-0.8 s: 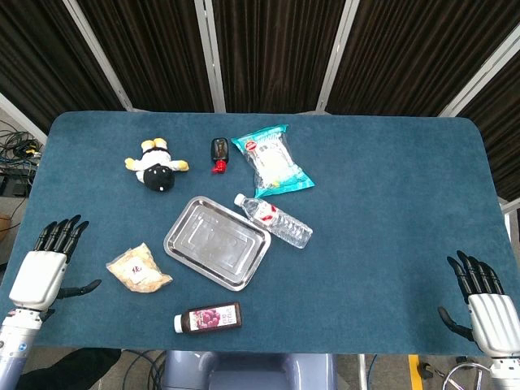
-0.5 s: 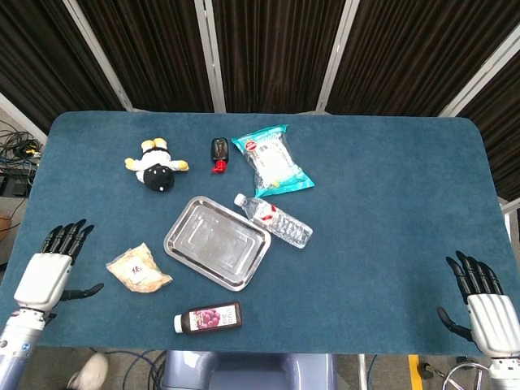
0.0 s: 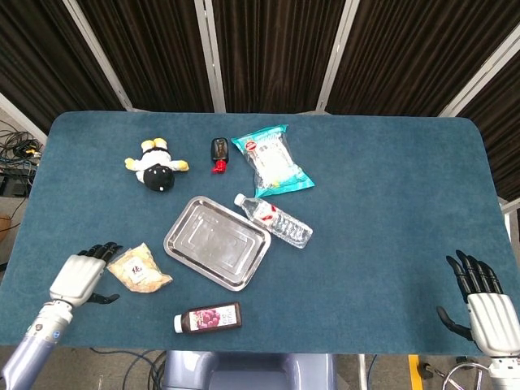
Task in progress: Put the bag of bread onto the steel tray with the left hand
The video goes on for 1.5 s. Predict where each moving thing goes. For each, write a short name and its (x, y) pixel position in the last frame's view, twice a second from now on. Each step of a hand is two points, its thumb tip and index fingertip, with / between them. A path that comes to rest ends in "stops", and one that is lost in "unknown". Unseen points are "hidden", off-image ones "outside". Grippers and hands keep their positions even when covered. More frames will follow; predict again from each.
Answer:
bag of bread: (138, 269) (139, 281) (150, 265) (190, 261)
left robot hand: (119, 296)/(122, 246) (132, 295)/(134, 260) (146, 276)/(146, 245) (178, 262)/(181, 217)

